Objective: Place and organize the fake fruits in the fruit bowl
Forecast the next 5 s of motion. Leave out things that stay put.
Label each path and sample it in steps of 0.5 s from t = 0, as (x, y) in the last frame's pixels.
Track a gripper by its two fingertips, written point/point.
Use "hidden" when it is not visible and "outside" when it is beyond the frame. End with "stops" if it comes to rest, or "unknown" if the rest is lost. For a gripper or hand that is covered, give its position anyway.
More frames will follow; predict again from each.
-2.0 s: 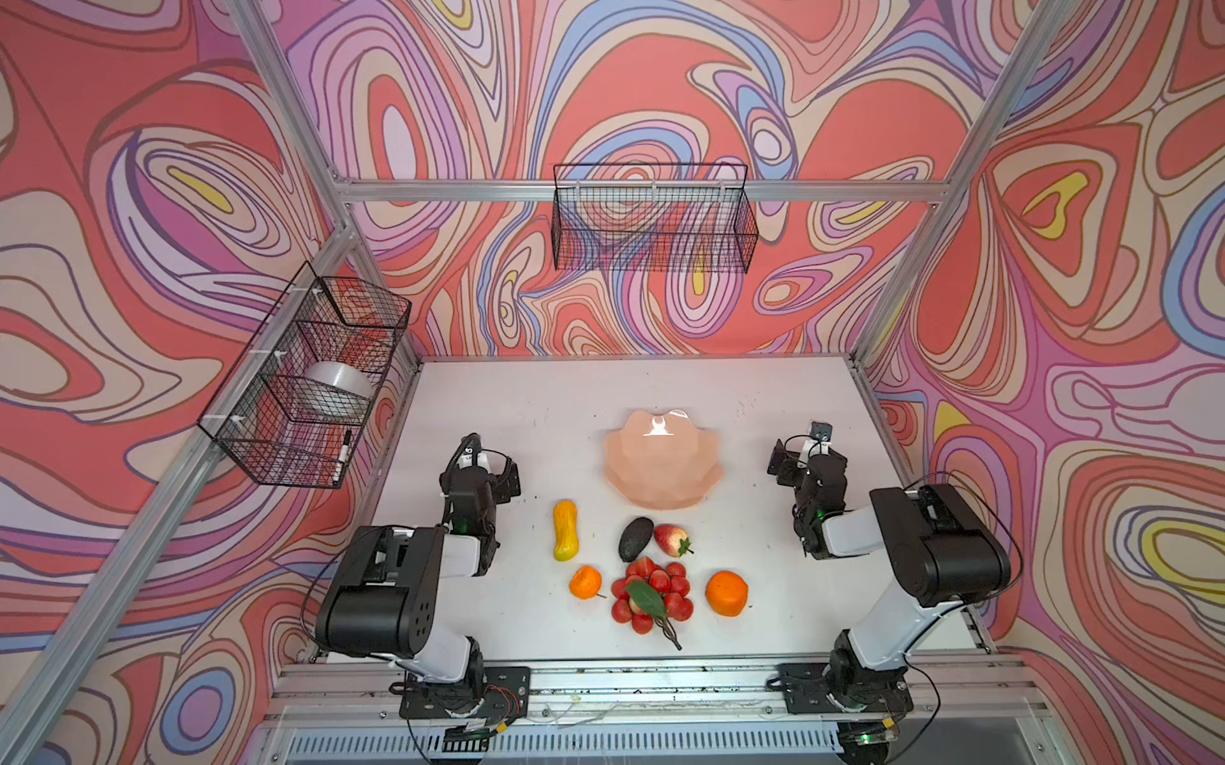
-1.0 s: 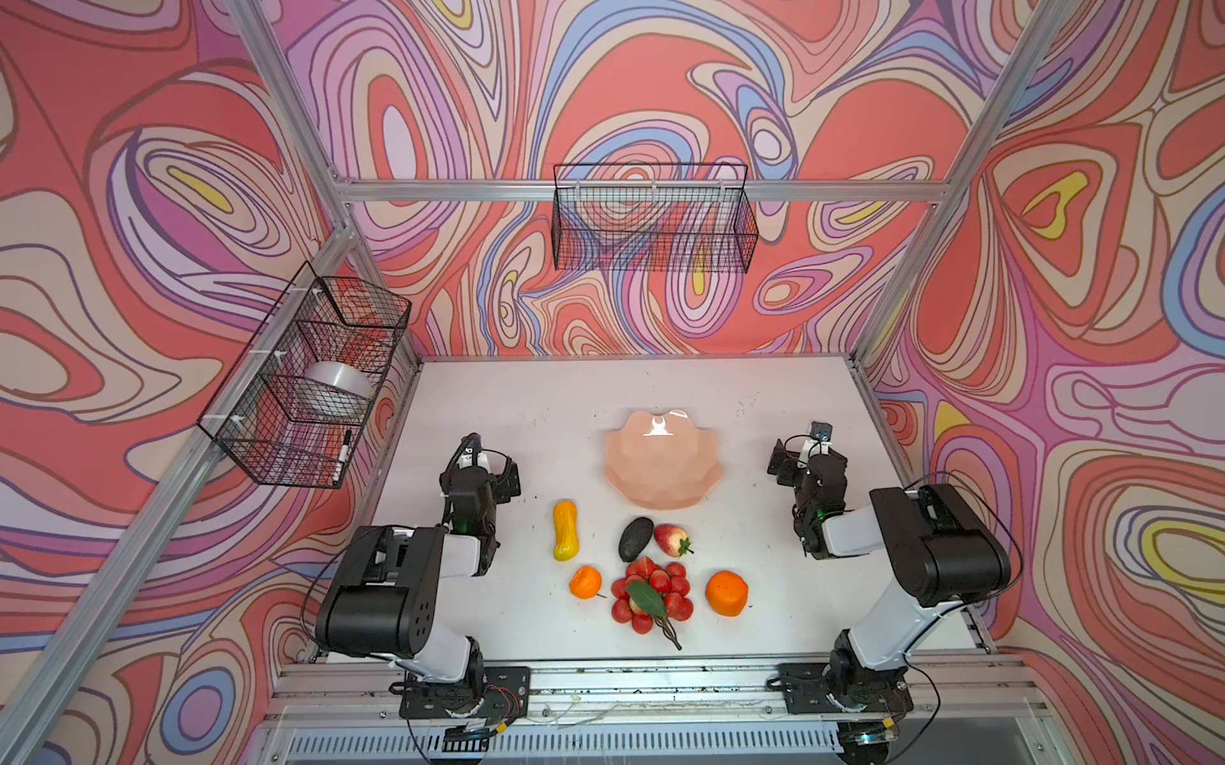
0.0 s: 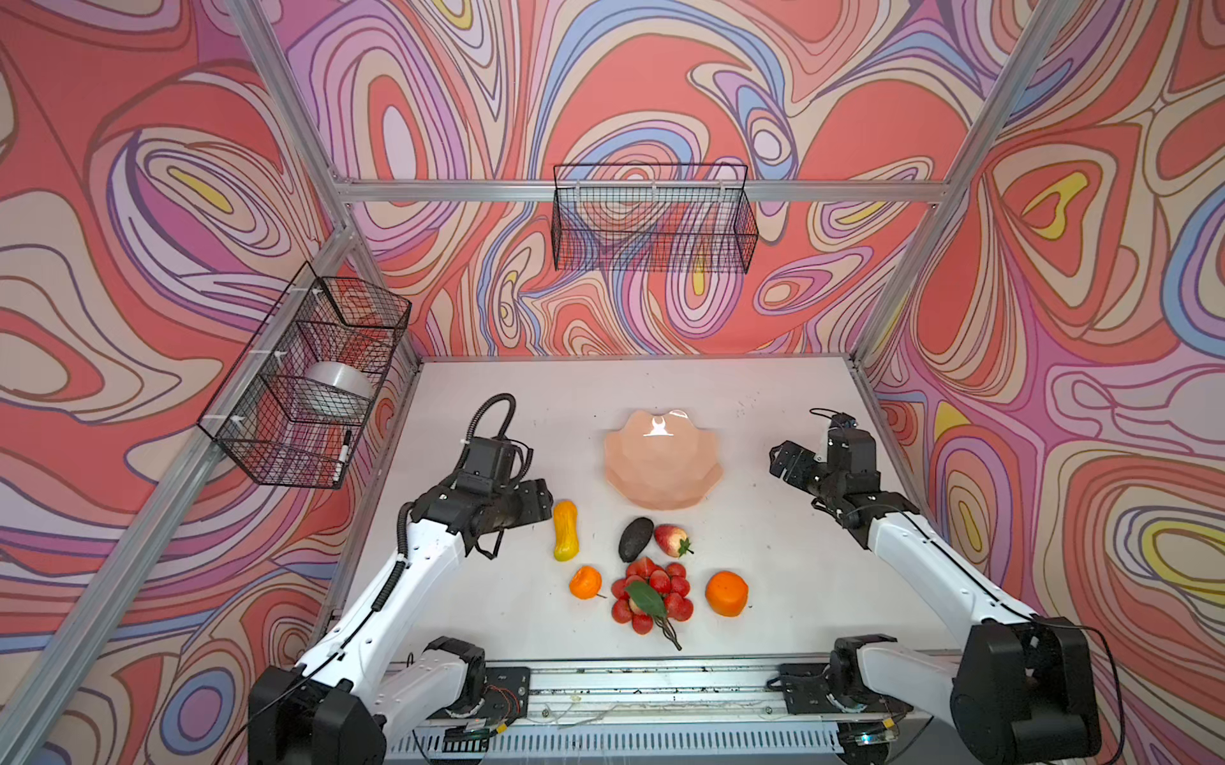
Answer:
yellow elongated squash: (565, 530) (565, 530) (565, 522) (586, 487) (643, 449) (651, 455) stops
red and cream strawberry: (674, 541) (674, 541) (674, 541) (674, 541) (674, 541) (674, 541) (674, 541) (674, 541) (674, 541) (678, 539) (682, 507)
robot's left gripper: (513, 509)/(551, 499) (535, 543)/(572, 533) (557, 540)/(575, 535) (571, 484)/(585, 480) (646, 459)/(661, 458) (646, 463)/(662, 463) (642, 451)/(674, 450) (572, 421)/(618, 425) (517, 470)/(569, 469) (514, 486)/(565, 482) (515, 511)/(564, 506)
robot's right gripper: (772, 451)/(812, 467) (763, 454)/(800, 471) (767, 455)/(802, 473) (769, 457)/(804, 476) (779, 465)/(818, 483) (784, 472)/(824, 490) (773, 478)/(809, 493) (707, 513)/(742, 519) (663, 535)/(697, 538) (677, 532)/(696, 536) (712, 518)/(729, 521)

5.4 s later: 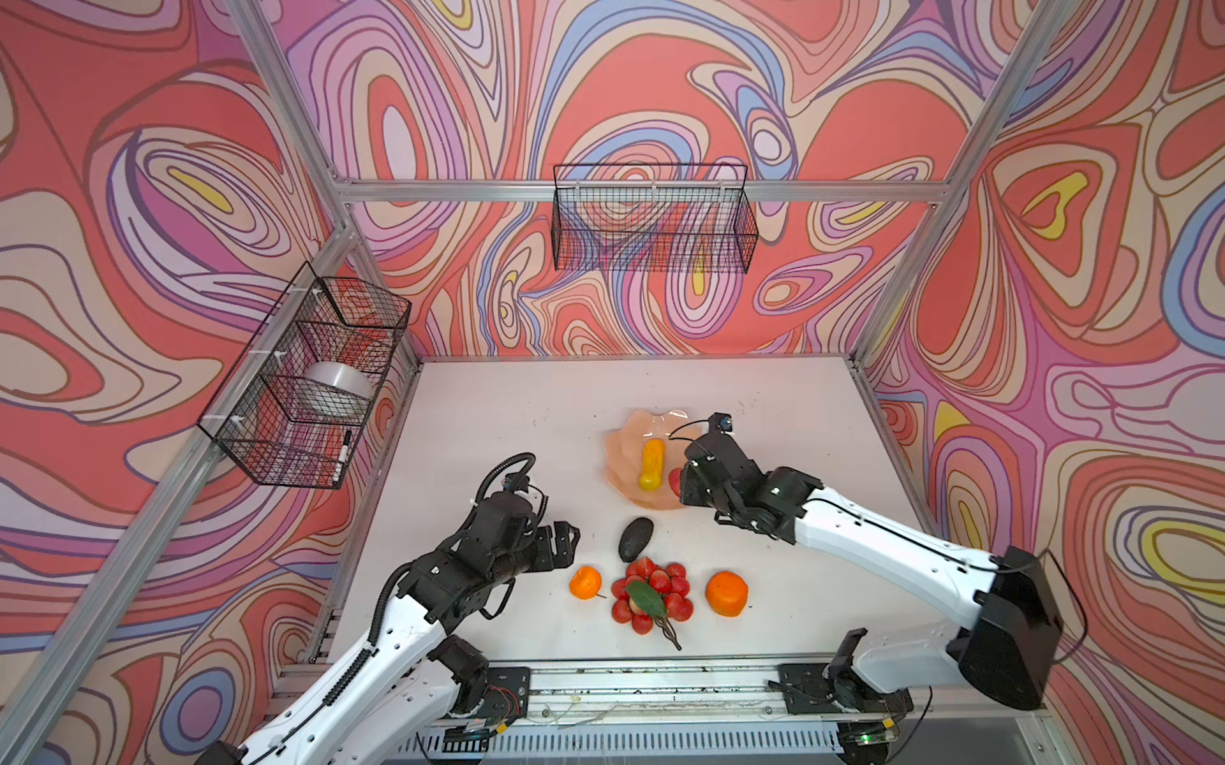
small orange: (586, 581) (586, 581) (586, 581) (585, 570) (601, 502) (624, 460) (633, 448) stops
robot's left gripper: (533, 537)/(577, 533) (551, 568)/(593, 564) (559, 578)/(600, 575) (571, 586)/(596, 584) (595, 496)/(617, 497) (625, 447)/(646, 446) (626, 458)/(651, 454) (620, 430)/(655, 423) (526, 434)/(571, 425) (497, 464)/(547, 454) (500, 467)/(550, 458)
robot's right gripper: (683, 473)/(700, 475) (680, 456)/(695, 457) (669, 462)/(695, 465) (694, 428)/(728, 436) (722, 450)/(757, 461) (738, 465)/(776, 478) (739, 468)/(778, 481) (727, 473)/(765, 482) (641, 532)/(677, 531) (615, 526)/(652, 530) (611, 529)/(638, 532)

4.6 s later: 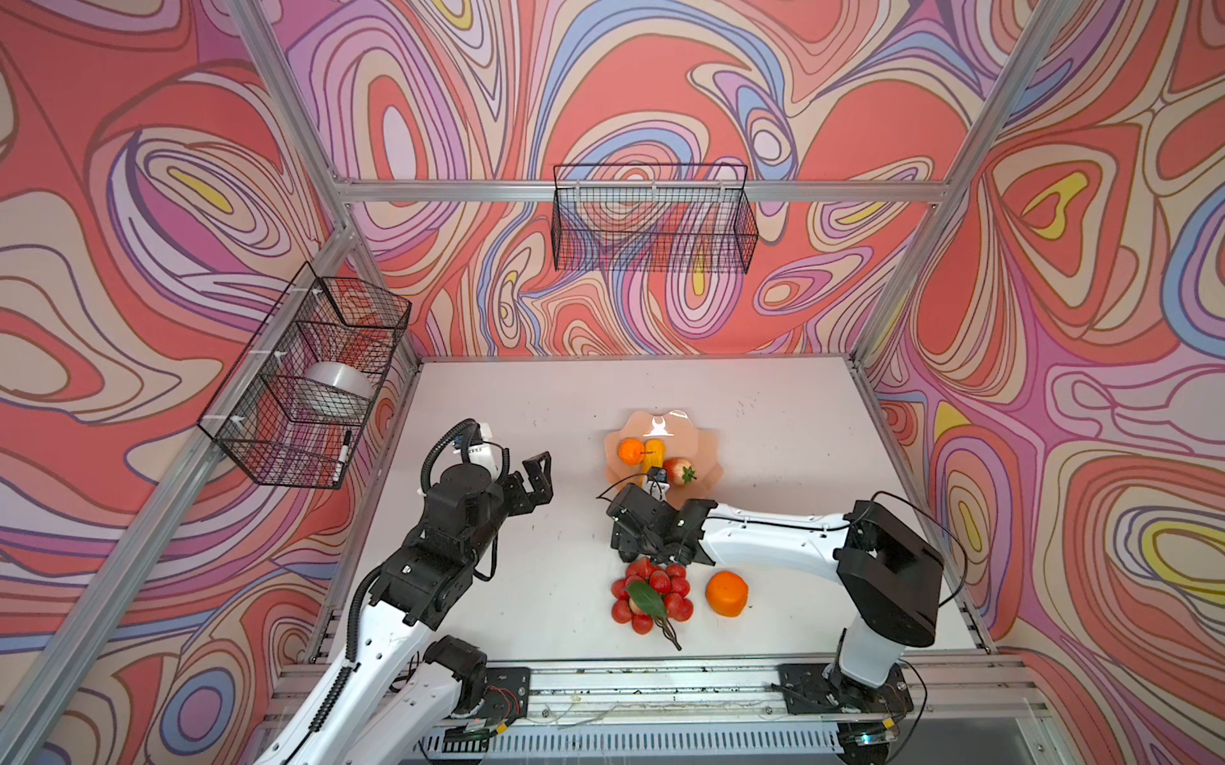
dark avocado: (636, 537) hidden hidden (679, 438) (670, 433) (675, 452) stops
robot's left gripper: (497, 465)/(547, 455) (499, 467)/(550, 458) (513, 469)/(562, 464) (574, 477)/(613, 484) stops
robot's right gripper: (616, 528)/(653, 533) (610, 527)/(632, 529) (603, 486)/(623, 487) (673, 428)/(693, 428) (671, 425)/(688, 418) (667, 433)/(691, 423) (700, 448)/(743, 448) (696, 567)/(747, 567) (703, 585)/(751, 591) (711, 569)/(740, 572) (692, 458)/(720, 461)

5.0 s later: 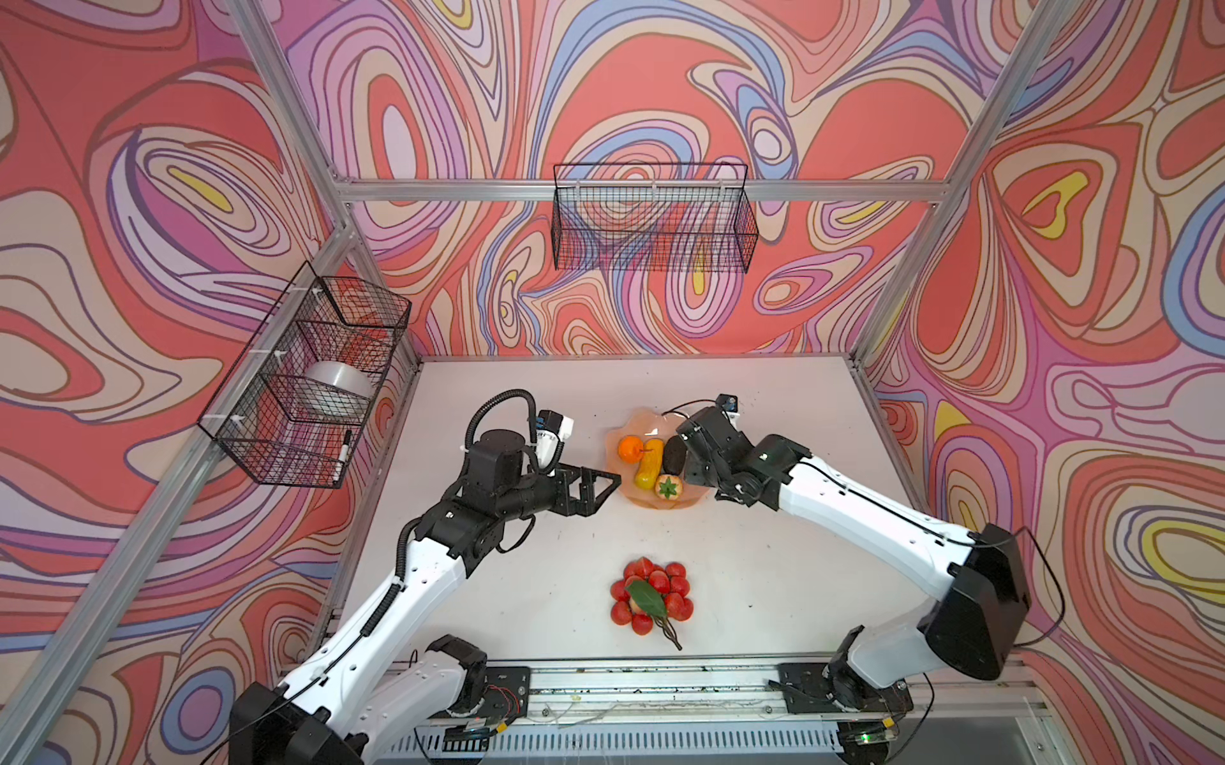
red fruit cluster with green leaf: (651, 595) (651, 595) (651, 595) (651, 595) (650, 595) (637, 593) (637, 593) (638, 592) (641, 573) (643, 501) (649, 454)
robot's right gripper: (692, 458)/(720, 461) (686, 450)/(711, 450) (676, 445)/(711, 446) (676, 528)/(704, 522) (655, 616)/(680, 605) (647, 628)/(667, 620) (638, 639)/(660, 633) (636, 636)/(649, 633) (650, 619)/(651, 619) (669, 482)/(670, 482) (658, 448)/(659, 448)

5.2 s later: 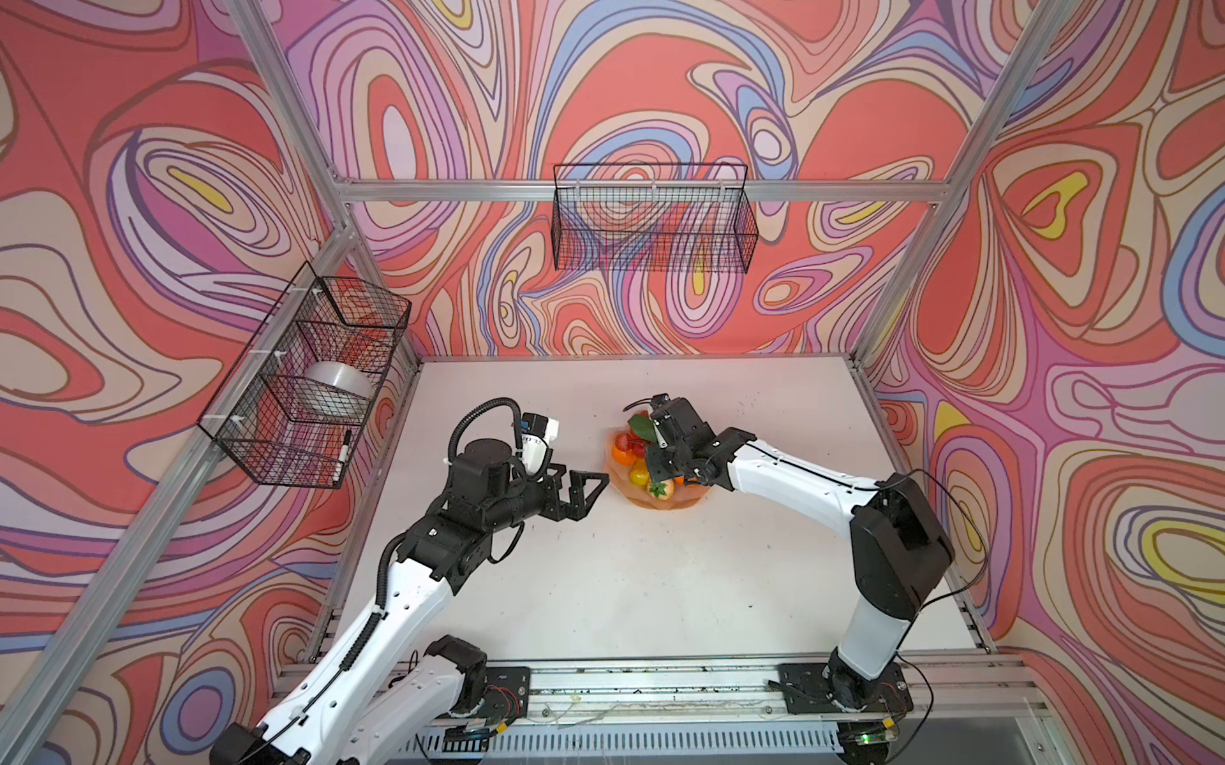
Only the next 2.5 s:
robot's left gripper: (567, 469)/(606, 478) (565, 470)/(605, 479) (556, 466)/(599, 474) (496, 472)/(547, 479) (477, 471)/(525, 473) (461, 468)/(509, 463)
robot's right gripper: (655, 457)/(656, 456) (652, 469)/(671, 464) (680, 444)/(726, 440) (789, 461)/(836, 470) (781, 452)/(825, 458) (785, 438)/(829, 445)

